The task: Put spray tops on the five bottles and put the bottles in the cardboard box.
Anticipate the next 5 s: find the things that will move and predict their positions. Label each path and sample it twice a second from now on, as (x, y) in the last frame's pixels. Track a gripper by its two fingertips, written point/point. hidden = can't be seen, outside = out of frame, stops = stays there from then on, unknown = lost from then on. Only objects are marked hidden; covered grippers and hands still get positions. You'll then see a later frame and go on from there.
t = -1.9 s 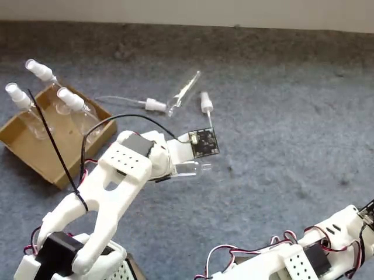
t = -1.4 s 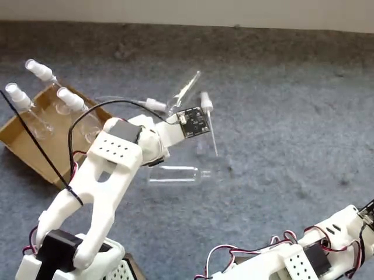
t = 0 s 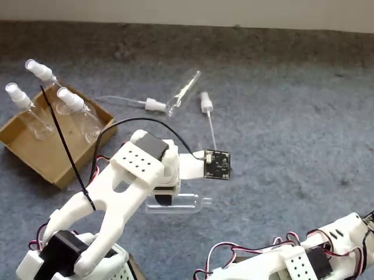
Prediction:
clear plastic bottle: (178, 204) (178, 204) (178, 204) (178, 204) (178, 204) hidden hidden hidden hidden (148, 141) (143, 144)
left gripper: (164, 171)/(164, 204) (165, 170)/(168, 201) (171, 180)/(173, 210) (176, 190)/(175, 221) (176, 195)/(175, 226) (177, 197)/(176, 225) (178, 181)/(181, 205) (169, 148)/(183, 176) (151, 126)/(175, 155) (137, 131)/(166, 149) (136, 135)/(167, 146)
right gripper: (355, 224)/(359, 227) (355, 224)/(359, 227) (355, 225)/(359, 228) (355, 225)/(359, 228) (355, 225)/(359, 228) (355, 225)/(359, 228) (355, 225)/(359, 228) (355, 225)/(359, 228) (349, 214)/(352, 217) (325, 190)/(329, 192) (292, 169)/(297, 169)

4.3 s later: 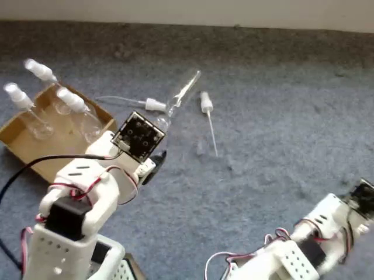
clear plastic bottle: (150, 140) (145, 143) (143, 145) (134, 143) (128, 141) (128, 141) (127, 139) (128, 137) (143, 144) (153, 148) (156, 149)
white spray top with tube: (209, 119) (209, 119) (209, 119) (209, 119) (209, 119) (209, 119) (209, 119) hidden hidden hidden (266, 36)
left gripper: (137, 129)/(165, 150) (137, 133)/(166, 148) (135, 135)/(167, 146) (125, 135)/(158, 142) (119, 134)/(151, 140) (119, 133)/(151, 140) (118, 132)/(151, 138) (118, 130)/(151, 136) (133, 135)/(167, 143) (143, 139)/(177, 148) (146, 140)/(181, 150)
right gripper: (338, 198)/(342, 201) (305, 177)/(310, 178) (280, 155)/(287, 156) (251, 122)/(262, 121) (227, 104)/(242, 103) (211, 102)/(227, 100) (202, 103)/(216, 101) (204, 103)/(214, 102) (213, 86)/(224, 85) (232, 49)/(250, 47) (252, 14)/(279, 12)

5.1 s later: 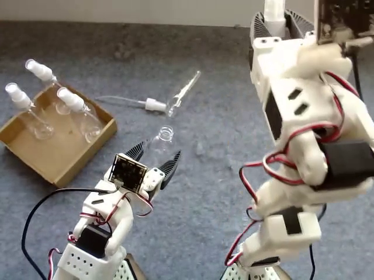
clear plastic bottle: (156, 149) (161, 153) (179, 164) (197, 175) (207, 193) (209, 197) (200, 185) (198, 183) stops
white spray top with tube: (273, 38) (286, 73) (277, 100) (267, 128) (263, 138) (261, 119) (262, 114) (265, 113) (250, 114) (253, 116) (245, 120)
left gripper: (146, 140)/(181, 150) (153, 142)/(186, 155) (172, 149)/(204, 167) (192, 157)/(221, 180) (208, 175)/(232, 201) (210, 179)/(233, 205) (199, 168)/(225, 191) (196, 166)/(223, 188) stops
right gripper: (259, 13)/(286, 10) (271, 54)/(300, 51) (263, 83)/(289, 80) (255, 112)/(278, 109) (252, 122)/(273, 121) (254, 101)/(276, 102) (259, 93)/(281, 98) (267, 89)/(287, 98) (250, 93)/(269, 100) (254, 93)/(274, 100) (247, 99)/(266, 106)

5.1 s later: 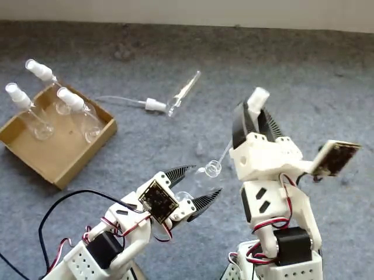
clear plastic bottle: (198, 183) (196, 181) (194, 179) (192, 177) (192, 177) (189, 175) (189, 174) (187, 173) (179, 162) (175, 153) (158, 139)
white spray top with tube: (242, 121) (231, 136) (220, 150) (209, 164) (209, 165) (203, 160) (203, 160) (201, 158) (190, 145) (183, 136) (160, 117)
left gripper: (196, 166)/(223, 188) (194, 164)/(221, 186) (192, 163)/(219, 184) (190, 161)/(217, 183) (190, 161)/(217, 182) (187, 159)/(214, 179) (186, 158)/(213, 178) (184, 156)/(212, 177) (174, 146)/(204, 164) (168, 136)/(200, 153) (147, 120)/(183, 131)
right gripper: (244, 101)/(263, 107) (231, 118)/(251, 123) (218, 134)/(240, 138) (205, 151)/(228, 153) (205, 152)/(228, 154) (192, 160)/(219, 154) (205, 151)/(233, 146) (229, 140)/(248, 138) (243, 136)/(247, 137) (218, 143)/(222, 143) (188, 158)/(193, 156)

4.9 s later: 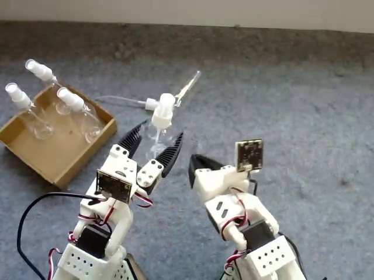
clear plastic bottle: (158, 139) (159, 137) (160, 136) (160, 137) (159, 136) (159, 136) (160, 138) (161, 139) (165, 141) (169, 144) (168, 145)
white spray top with tube: (161, 118) (156, 115) (153, 114) (153, 115) (152, 115) (152, 115) (153, 116) (154, 119) (158, 121) (164, 123) (157, 131)
left gripper: (148, 120)/(183, 132) (144, 121)/(182, 128) (141, 122)/(182, 126) (141, 123)/(182, 127) (140, 123)/(181, 127) (140, 123)/(181, 127) (140, 125)/(181, 128) (140, 126)/(182, 129) (144, 128)/(186, 132) (148, 130)/(191, 135) (143, 133)/(189, 135)
right gripper: (193, 155)/(197, 155) (169, 167)/(175, 162) (152, 176)/(159, 167) (160, 170)/(168, 163) (159, 171)/(167, 164) (146, 183)/(154, 174) (147, 181)/(159, 170) (153, 178)/(165, 166) (154, 181)/(166, 169) (153, 186)/(165, 173) (167, 175)/(175, 163)

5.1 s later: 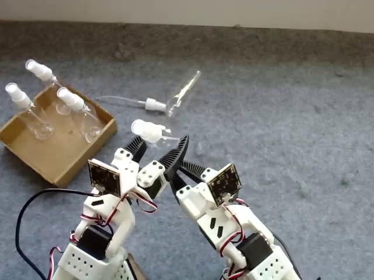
clear plastic bottle: (168, 146) (170, 147) (140, 140) (110, 133) (83, 124) (51, 117) (31, 119) (33, 130) (32, 129) (35, 133) (37, 135)
white spray top with tube: (155, 133) (158, 134) (129, 127) (100, 119) (74, 109) (38, 97) (17, 97) (21, 112) (20, 111) (25, 117) (28, 120)
left gripper: (142, 134)/(188, 135) (145, 135)/(191, 138) (116, 129)/(162, 128) (88, 123)/(133, 118) (61, 115)/(108, 106) (31, 110)/(70, 101) (13, 113)/(45, 105) (16, 123)/(44, 116) (15, 121)/(43, 113) (16, 128)/(48, 119) (19, 130)/(50, 121)
right gripper: (170, 171)/(178, 160) (167, 178)/(175, 171) (175, 172)/(181, 167) (182, 166)/(187, 164) (186, 163)/(191, 162) stops

